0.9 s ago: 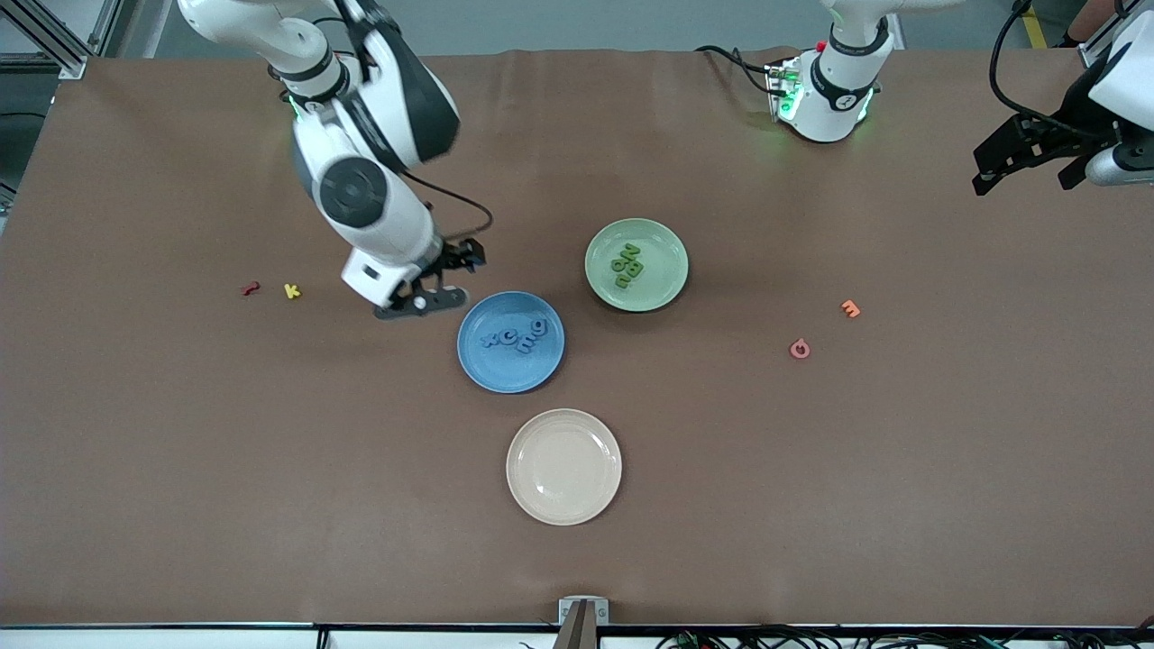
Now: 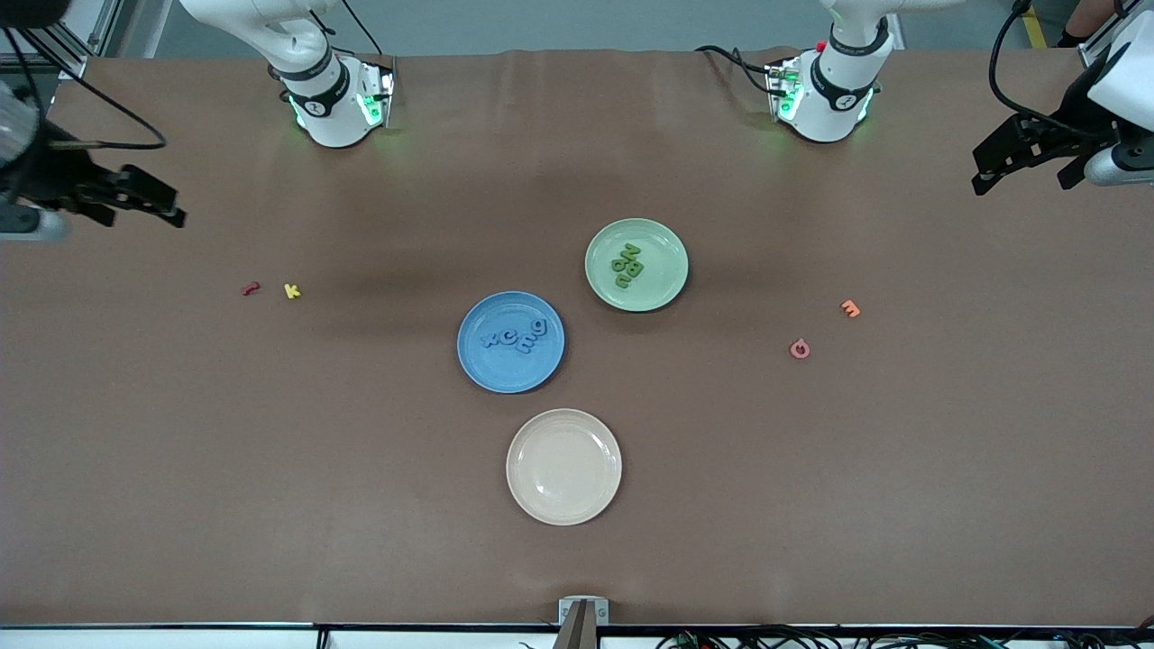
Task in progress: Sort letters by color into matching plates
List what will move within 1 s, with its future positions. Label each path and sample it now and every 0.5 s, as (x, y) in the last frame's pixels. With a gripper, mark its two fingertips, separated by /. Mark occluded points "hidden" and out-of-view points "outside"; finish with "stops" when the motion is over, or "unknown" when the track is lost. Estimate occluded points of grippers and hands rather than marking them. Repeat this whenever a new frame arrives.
robot's right gripper: (123, 221)/(187, 221) (38, 212)/(114, 216) (37, 220)/(114, 225)

